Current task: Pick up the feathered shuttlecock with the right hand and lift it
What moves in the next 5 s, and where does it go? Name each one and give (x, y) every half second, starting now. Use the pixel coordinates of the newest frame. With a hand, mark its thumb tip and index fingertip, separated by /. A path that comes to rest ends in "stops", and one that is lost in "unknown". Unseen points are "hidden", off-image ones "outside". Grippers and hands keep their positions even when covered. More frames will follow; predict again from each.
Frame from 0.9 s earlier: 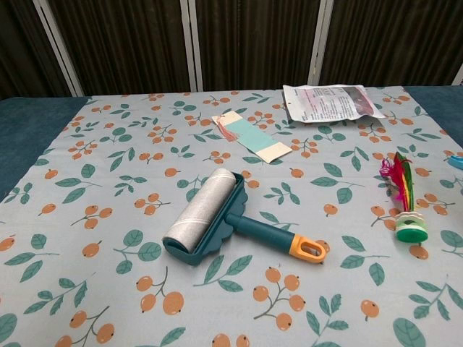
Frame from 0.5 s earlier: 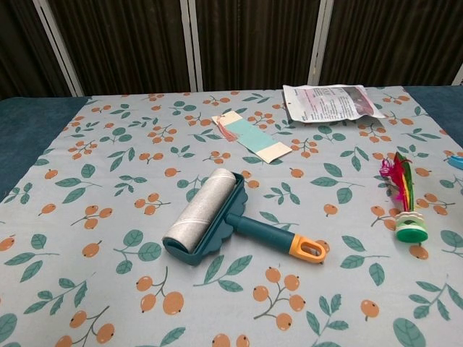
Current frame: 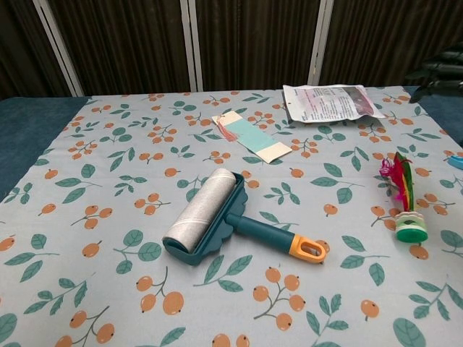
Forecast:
colorful feathered shuttlecock: (405, 197) (405, 197) (408, 197) (406, 197) (406, 197) (412, 198) (401, 195) (404, 172) (423, 138) (437, 121) (444, 136)
right robot hand: (462, 122)/(410, 102) (415, 169)/(371, 150) (409, 179)/(371, 163) (417, 163)/(379, 149) (424, 173)/(385, 158) (421, 182)/(401, 172) (412, 184)/(406, 177) (416, 158)/(413, 152) (438, 119)/(433, 113) (451, 109)/(443, 103) (457, 131)/(448, 123)

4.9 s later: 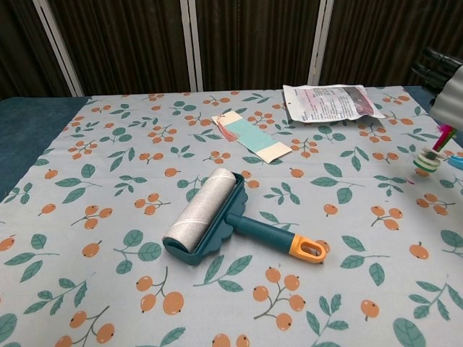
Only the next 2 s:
right robot hand: (457, 128)/(449, 120) (456, 143)/(443, 133) (452, 150)/(415, 136) (459, 143)/(395, 108) (462, 108)/(437, 82)

